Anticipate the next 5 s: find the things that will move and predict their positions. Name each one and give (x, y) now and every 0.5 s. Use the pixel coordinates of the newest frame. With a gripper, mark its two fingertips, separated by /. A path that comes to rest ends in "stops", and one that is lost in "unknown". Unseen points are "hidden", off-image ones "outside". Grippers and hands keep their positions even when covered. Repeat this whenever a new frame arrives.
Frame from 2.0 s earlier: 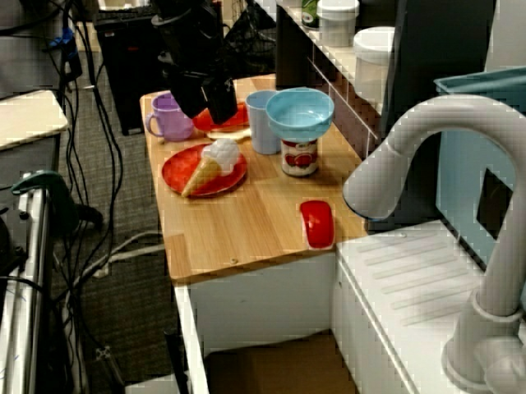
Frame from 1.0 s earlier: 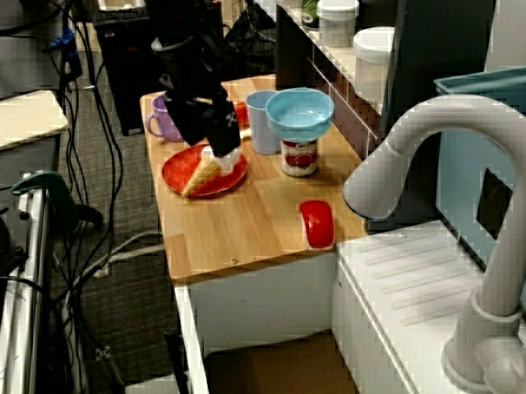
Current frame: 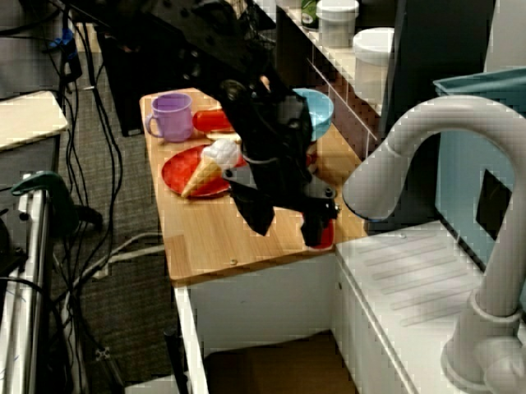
red and white toy sushi: (317, 224) (317, 224) (317, 224) (317, 224) (317, 224) (315, 224) (314, 224) (306, 224) (298, 225) (282, 201) (250, 140)
black robot gripper: (261, 233)/(313, 245) (286, 208)/(338, 214) (291, 201)/(344, 205) (291, 205)/(343, 207) (289, 210)/(342, 211) (285, 217)/(339, 219) (282, 225)/(337, 226) (279, 228)/(328, 231) (277, 231)/(319, 235) (264, 207)/(303, 214) (233, 148)/(270, 157)

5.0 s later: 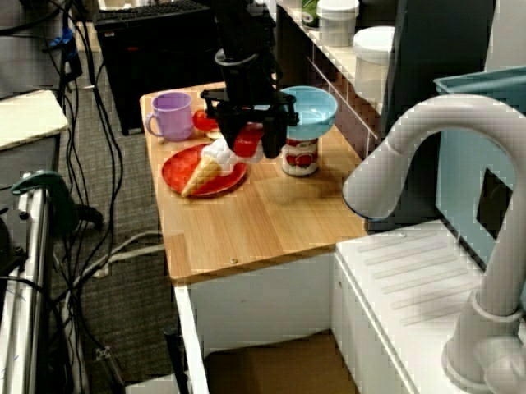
red and white toy sushi: (250, 140) (231, 126) (211, 116) (190, 111) (171, 103) (166, 114) (171, 125) (175, 136) (176, 142) (178, 145) (180, 149)
black robot gripper: (233, 148)/(270, 157) (216, 132)/(253, 142) (196, 120)/(234, 131) (176, 114)/(212, 126) (159, 106)/(193, 117) (154, 116)/(186, 129) (158, 127)/(190, 140) (162, 137)/(193, 152) (164, 142)/(195, 157) stops

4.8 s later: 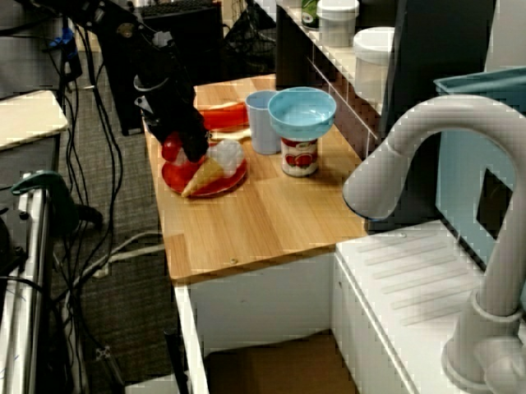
red and white toy sushi: (178, 147) (181, 151) (184, 156) (187, 159) (187, 159) (187, 159) (187, 159) (187, 160) (189, 161) stops
toy ice cream cone: (215, 166) (216, 166) (217, 167) (217, 167) (217, 167) (217, 167) (217, 167) (216, 167) (225, 161) (235, 155) (232, 155)
black robot gripper: (166, 147)/(196, 161) (167, 142)/(198, 154) (168, 137)/(200, 146) (171, 134)/(205, 141) (186, 142)/(219, 150) (196, 158)/(230, 169) (197, 166)/(232, 177) (196, 171)/(230, 181) (203, 174)/(224, 181) (208, 175)/(218, 179) (202, 164)/(218, 170)

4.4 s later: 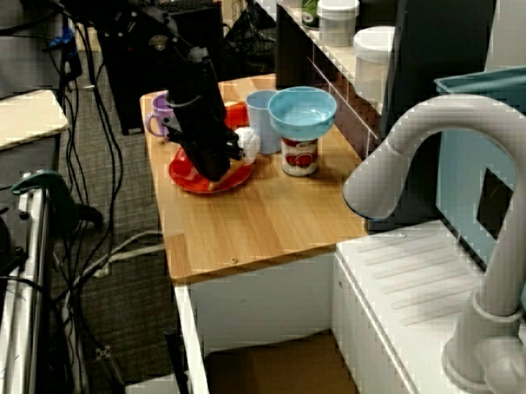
toy ice cream cone: (235, 155) (232, 155) (229, 156) (227, 156) (226, 156) (226, 156) (226, 156) (225, 156) (226, 156) stops
black robot gripper: (210, 177)/(218, 181) (203, 166)/(218, 172) (196, 155)/(218, 163) (190, 143)/(219, 154) (196, 133)/(228, 144) (203, 131)/(235, 142) (206, 130)/(237, 141) (206, 136)/(239, 147) (210, 143)/(243, 154) (215, 148)/(248, 160) (211, 147)/(245, 158)

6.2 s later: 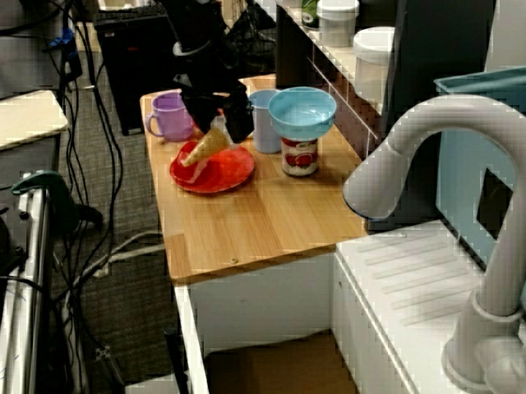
toy ice cream cone: (214, 138) (212, 157) (211, 175) (211, 191) (217, 197) (222, 202) stops
black robot gripper: (205, 133)/(238, 142) (203, 150)/(236, 163) (202, 168)/(234, 183) (202, 182)/(233, 200) (205, 185)/(237, 202) (207, 187)/(241, 203) (200, 175)/(233, 187) (188, 157)/(219, 166) (179, 160)/(201, 167) (180, 162)/(190, 167) (178, 170)/(184, 174)

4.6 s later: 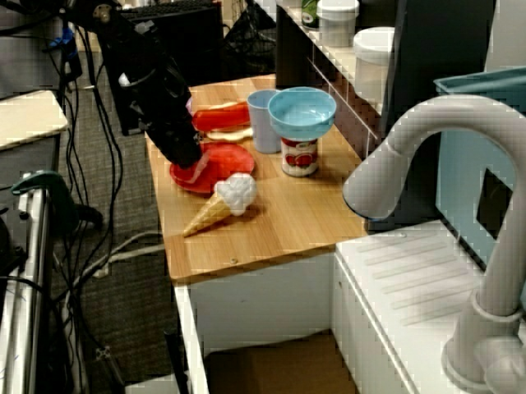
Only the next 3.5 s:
toy ice cream cone: (223, 203) (223, 203) (223, 203) (229, 210) (239, 223) (246, 293) (269, 363) (320, 389)
black robot gripper: (180, 163)/(187, 167) (179, 173)/(186, 177) (187, 190)/(193, 195) (207, 201)/(214, 204) (224, 214)/(231, 218) (229, 235)/(237, 237) (229, 238)/(236, 240) (223, 215)/(231, 219)

